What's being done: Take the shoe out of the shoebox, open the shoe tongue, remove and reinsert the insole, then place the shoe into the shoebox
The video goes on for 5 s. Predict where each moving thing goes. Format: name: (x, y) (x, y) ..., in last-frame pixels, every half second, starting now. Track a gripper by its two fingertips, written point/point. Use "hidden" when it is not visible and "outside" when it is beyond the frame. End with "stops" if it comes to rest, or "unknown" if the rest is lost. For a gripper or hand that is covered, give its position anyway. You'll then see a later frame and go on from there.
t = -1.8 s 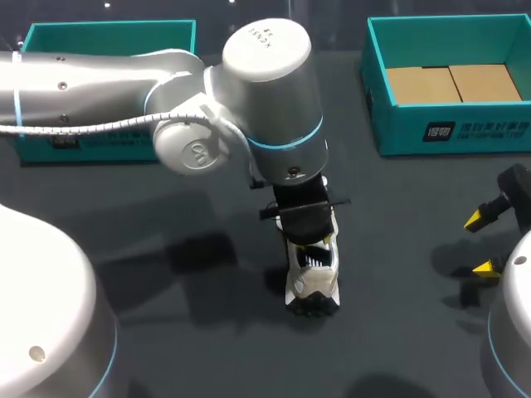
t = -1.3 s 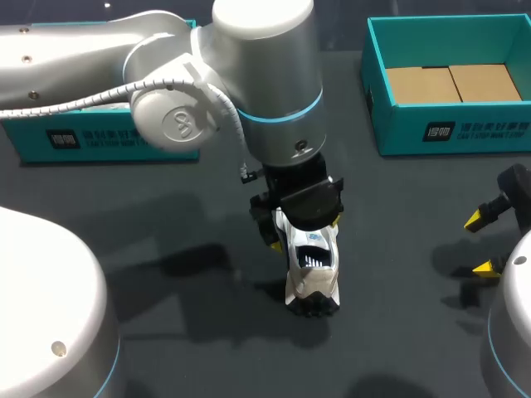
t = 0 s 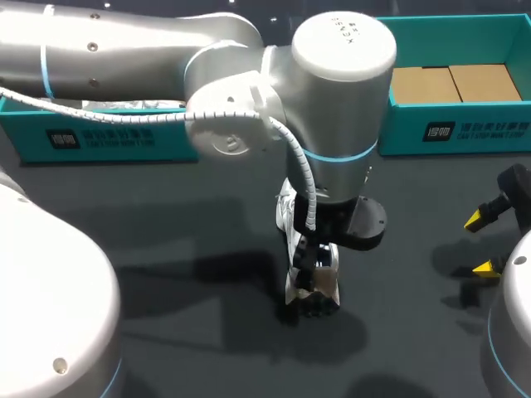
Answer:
beige sneaker: (309, 247) (309, 247) (309, 247) (309, 247) (309, 247) (309, 247) (312, 246) (314, 232) (295, 188) (258, 127) (221, 69)
robot's left gripper: (322, 247)/(308, 289) (322, 257)/(315, 300) (319, 267)/(315, 311) (315, 278)/(314, 315) (315, 286)/(315, 314) (315, 291)/(315, 311) (316, 299)/(316, 308) (318, 294)/(318, 303) (300, 251)/(299, 259) (253, 185)/(252, 193) (210, 118)/(208, 124)

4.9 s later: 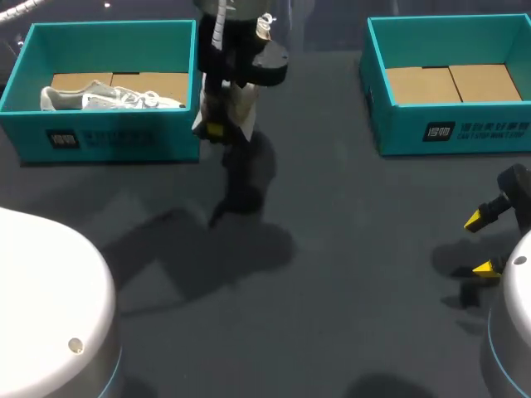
beige sneaker: (232, 76) (176, 40) (162, 28) (126, 10) (86, 0) (85, 0) (79, 0) (66, 1) (84, 5) (88, 12) (92, 18)
robot's left gripper: (220, 129)/(218, 135) (164, 81)/(161, 86) (152, 76)/(150, 81) (107, 35)/(104, 40) (70, 13)/(67, 17) (65, 15)/(62, 19) (60, 13)/(56, 16) (22, 14)/(15, 17) (22, 16)/(14, 17) (19, 16)/(10, 17) (20, 20)/(11, 19)

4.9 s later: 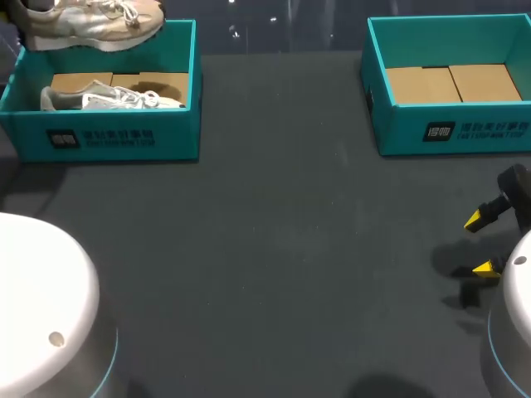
beige sneaker: (91, 18) (94, 20) (101, 40) (106, 46) (111, 52) (116, 57) (119, 62) (121, 66) (122, 69) stops
robot's left gripper: (18, 20)/(10, 19) (24, 23)/(16, 22) (34, 39)/(26, 38) (45, 42)/(37, 41) (52, 49)/(44, 48) (56, 51)/(48, 50) (60, 56)/(53, 54) (61, 64)/(54, 62) (64, 68)/(56, 67) (72, 72)/(56, 69) (81, 63)/(48, 60)

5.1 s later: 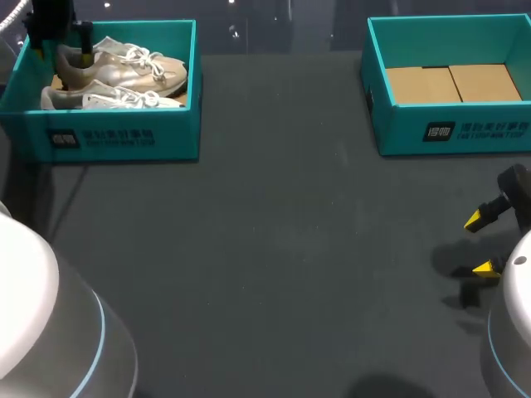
robot's left gripper: (83, 62)/(45, 58) (73, 45)/(33, 43) (54, 36)/(10, 33) (50, 37)/(4, 35) (49, 53)/(5, 51) (55, 70)/(12, 68) (56, 86)/(17, 83) (61, 101)/(25, 97) (61, 108)/(27, 104) (61, 116)/(30, 113) (58, 120)/(35, 118)

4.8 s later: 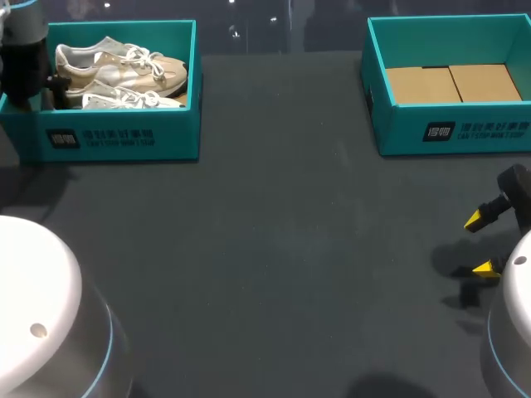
white and black sneaker: (112, 111) (110, 110) (107, 107) (103, 101) (97, 88) (94, 74) (94, 55) (93, 37) (91, 27) (97, 22) (148, 75)
robot's left gripper: (60, 119)/(32, 116) (56, 121)/(39, 119) (47, 120)/(39, 119) (41, 113)/(34, 112) (32, 100)/(26, 100) (31, 85)/(25, 85) (28, 65)/(22, 65) (19, 44)/(12, 44) (10, 30)/(3, 29) (14, 28)/(7, 27) (53, 66)/(45, 65)

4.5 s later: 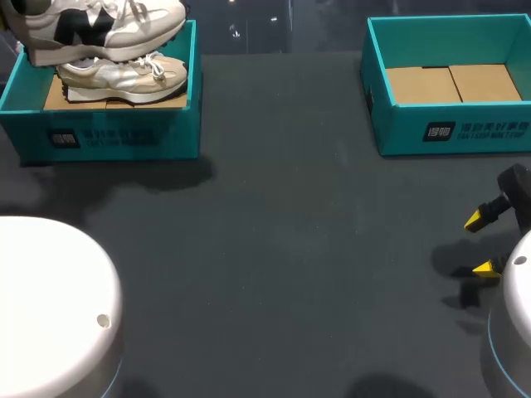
white and black sneaker: (97, 22) (148, 75) (199, 127) (229, 151) (259, 176) (284, 187) (304, 223) (320, 239) (328, 246) (326, 251) (325, 256)
robot's left gripper: (14, 28)/(7, 27) (53, 66)/(45, 65) (106, 114)/(98, 113) (108, 116)/(100, 115) (162, 155)/(155, 154) (198, 175)/(191, 174) (219, 205)/(212, 204) (236, 220)/(229, 219) (244, 227)/(238, 226) (244, 237)/(238, 236) (246, 243)/(240, 242)

